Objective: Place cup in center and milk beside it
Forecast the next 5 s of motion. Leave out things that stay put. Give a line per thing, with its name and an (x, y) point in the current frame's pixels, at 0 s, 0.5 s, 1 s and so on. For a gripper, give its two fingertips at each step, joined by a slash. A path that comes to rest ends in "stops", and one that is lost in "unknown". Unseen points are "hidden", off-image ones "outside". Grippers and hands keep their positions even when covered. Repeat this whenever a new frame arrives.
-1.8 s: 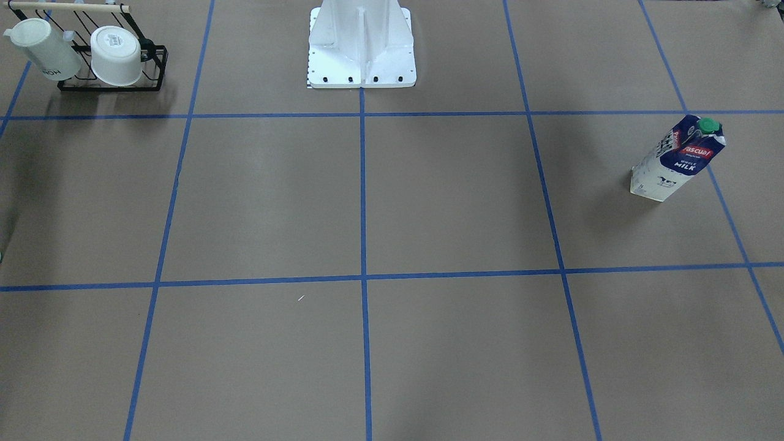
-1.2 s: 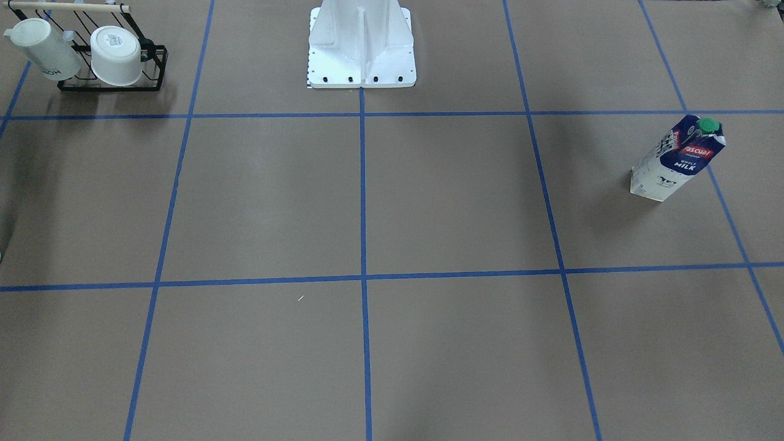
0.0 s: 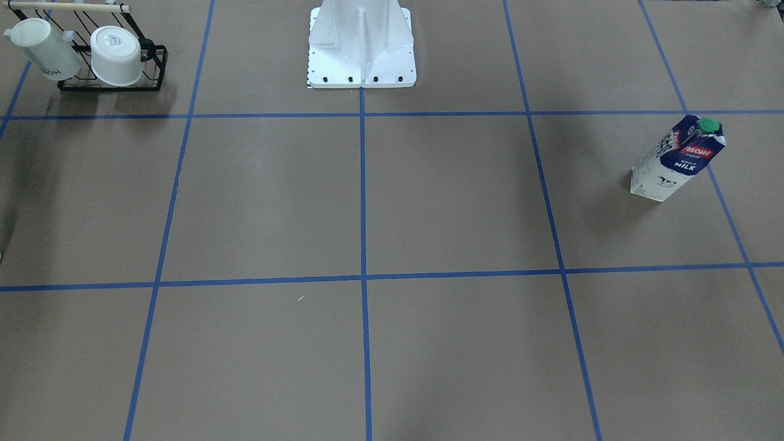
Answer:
white mug with dark interior: hidden hidden hidden hidden hidden hidden (2, 254) (21, 287) (117, 283) (225, 273) (333, 262)
robot's right gripper: outside outside outside outside outside outside outside outside (127, 309)/(124, 310) (293, 279)/(291, 279) (327, 262)/(324, 262)

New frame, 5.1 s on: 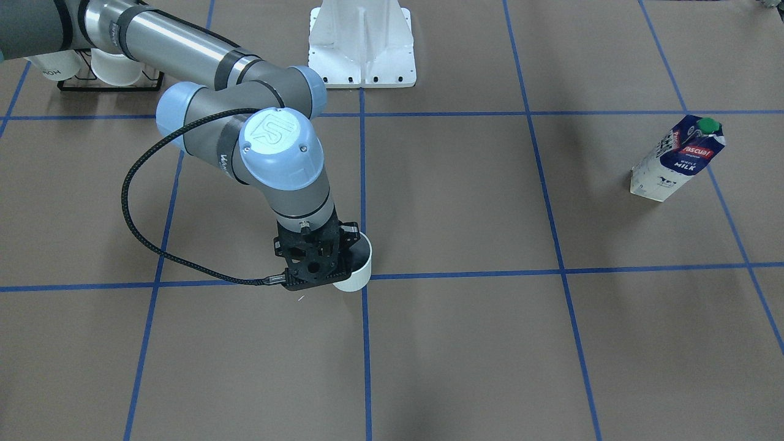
robot's left gripper: outside outside outside outside (782, 131)/(730, 118) (749, 128)/(699, 114) (745, 134)/(695, 120) (731, 143)/(684, 128) (724, 146)/(678, 131) (716, 147)/(675, 133) (698, 146)/(676, 137)
robot's right gripper: (327, 262)/(325, 262) (327, 260)/(325, 260) (336, 262)/(317, 266) (324, 266)/(270, 275) (242, 276)/(186, 281) (173, 282)/(118, 286) (160, 280)/(106, 283) stops

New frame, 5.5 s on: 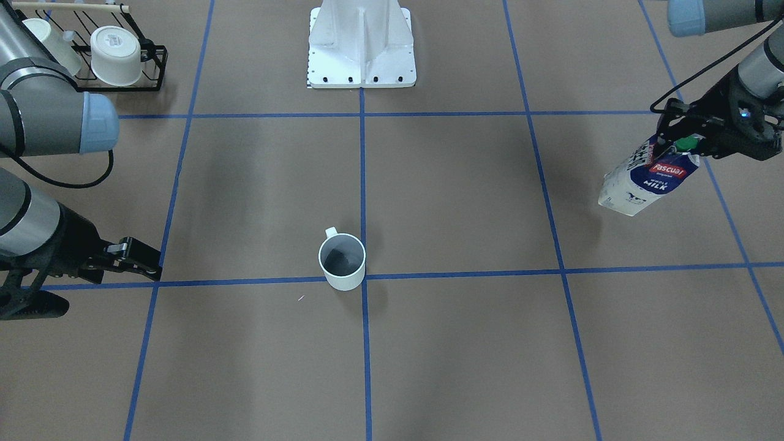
blue and white milk carton: (649, 174) (581, 200) (493, 225) (403, 250) (397, 249) (392, 249) stops
robot's left gripper: (679, 162)/(655, 152) (610, 186)/(584, 181) (482, 224)/(457, 223) (421, 242)/(396, 242) (409, 243)/(383, 244) (420, 232)/(371, 233) (495, 191)/(440, 189) (659, 193)/(604, 192) outside/(751, 200) outside/(780, 213) outside
robot's right gripper: (159, 276)/(105, 279) (152, 263)/(99, 267) (147, 259)/(94, 263) (146, 258)/(94, 262) (148, 257)/(95, 261) (148, 257)/(95, 261) (137, 260)/(85, 262) (70, 267)/(14, 270) outside outside outside

